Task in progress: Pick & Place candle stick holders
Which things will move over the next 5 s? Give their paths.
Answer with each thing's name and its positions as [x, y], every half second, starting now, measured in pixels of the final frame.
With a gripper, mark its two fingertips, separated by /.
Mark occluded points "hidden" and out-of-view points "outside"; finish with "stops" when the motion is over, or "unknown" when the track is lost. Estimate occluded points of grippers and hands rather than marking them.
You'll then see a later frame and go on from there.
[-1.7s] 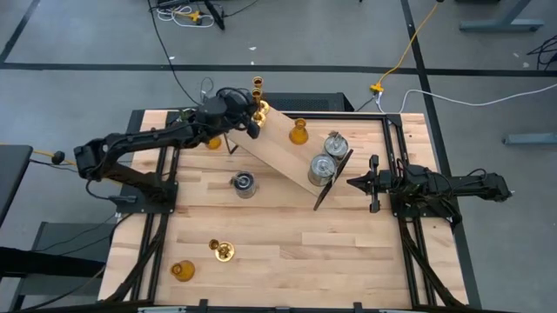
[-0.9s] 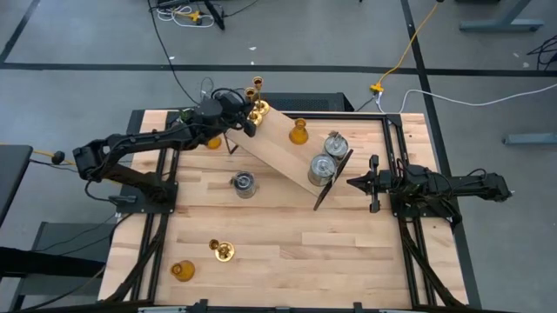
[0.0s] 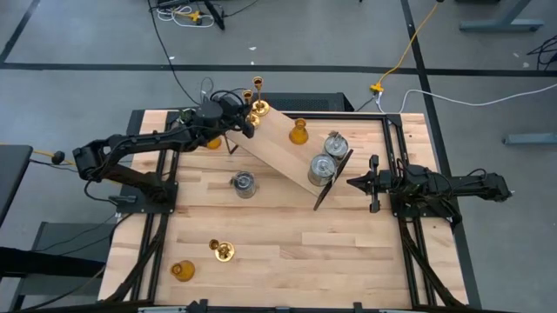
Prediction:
robot's left gripper: [251, 105]/[252, 106] [250, 104]/[251, 105] [249, 106]/[251, 107] [247, 105]/[253, 109] [247, 104]/[257, 113] [246, 102]/[258, 113] [245, 96]/[260, 109] [245, 94]/[261, 107] [246, 91]/[262, 106] [243, 90]/[259, 106] [239, 86]/[256, 101]

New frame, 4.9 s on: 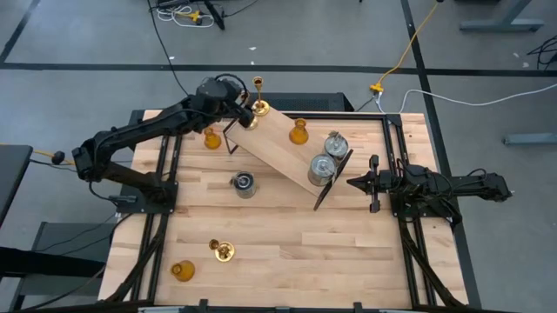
robot's left gripper: [239, 86]/[255, 101] [238, 82]/[255, 98] [245, 97]/[260, 115] [246, 124]/[256, 139] [242, 118]/[247, 123] [246, 119]/[247, 120] [250, 117]/[250, 117] [250, 124]/[250, 125] stops

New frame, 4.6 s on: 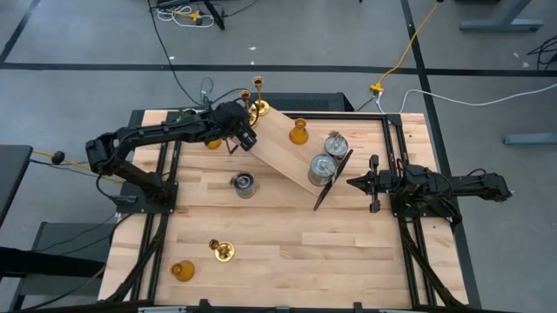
robot's left gripper: [248, 124]/[249, 124] [250, 123]/[251, 123] [253, 125]/[254, 126] [249, 135]/[249, 136] [247, 161]/[247, 162] [245, 169]/[245, 173] [236, 177]/[237, 193] [236, 180]/[237, 196] [236, 179]/[237, 197] [233, 197]/[227, 218] [217, 217]/[204, 236]

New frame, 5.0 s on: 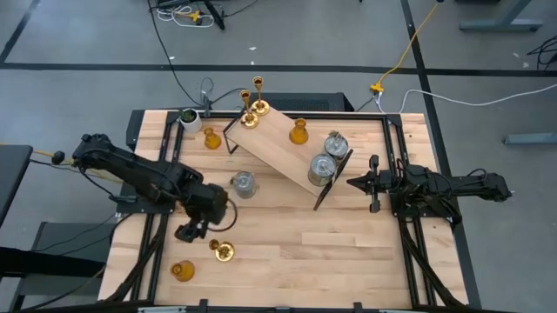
robot's left gripper: [217, 217]/[204, 236] [210, 229]/[194, 248] [217, 237]/[199, 255] [222, 236]/[205, 255] [222, 233]/[206, 252] [212, 233]/[195, 251] [198, 245]/[179, 262] [194, 260]/[174, 276] [189, 265]/[168, 280] [191, 257]/[172, 274] [199, 226]/[184, 246]

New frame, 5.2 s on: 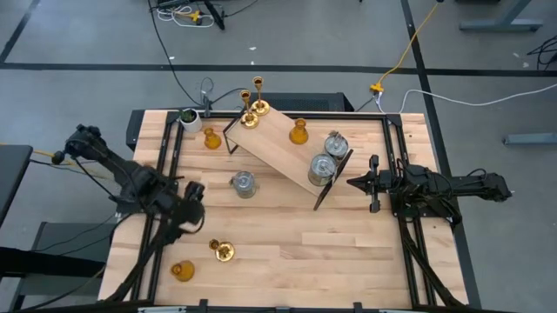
clear glass jar with lid: [244, 184] [244, 184] [244, 184] [244, 184] [244, 184] [244, 184] [245, 184] [249, 179] [265, 170] [282, 159] [281, 155]
robot's left gripper: [205, 213]/[193, 233] [230, 177]/[228, 199] [243, 167]/[250, 184] [243, 167]/[255, 184] [242, 173]/[254, 189] [242, 178]/[253, 194] [241, 178]/[250, 195] [245, 172]/[255, 189] [258, 156]/[268, 174] [276, 145]/[284, 165] [278, 137]/[282, 158]

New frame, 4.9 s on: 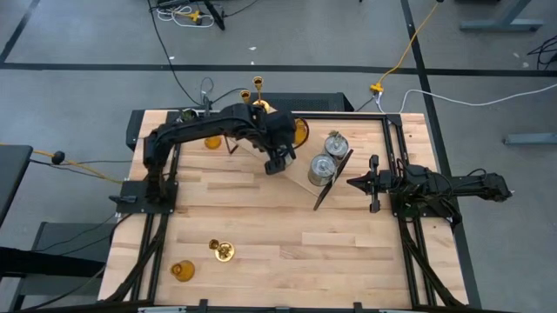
clear glass jar with lid: [281, 156] [280, 153] [279, 152] [279, 152] [279, 152] [280, 152] [280, 153] [280, 153] [284, 154] [292, 156] [297, 157]
robot's left gripper: [278, 140]/[283, 161] [276, 136]/[281, 157] [278, 138]/[282, 158] [278, 137]/[283, 158] [280, 129]/[286, 152] [262, 131]/[266, 148] [263, 132]/[265, 138] [265, 136]/[265, 136] [274, 142]/[274, 142] [272, 144]/[272, 144] [284, 148]/[284, 148]

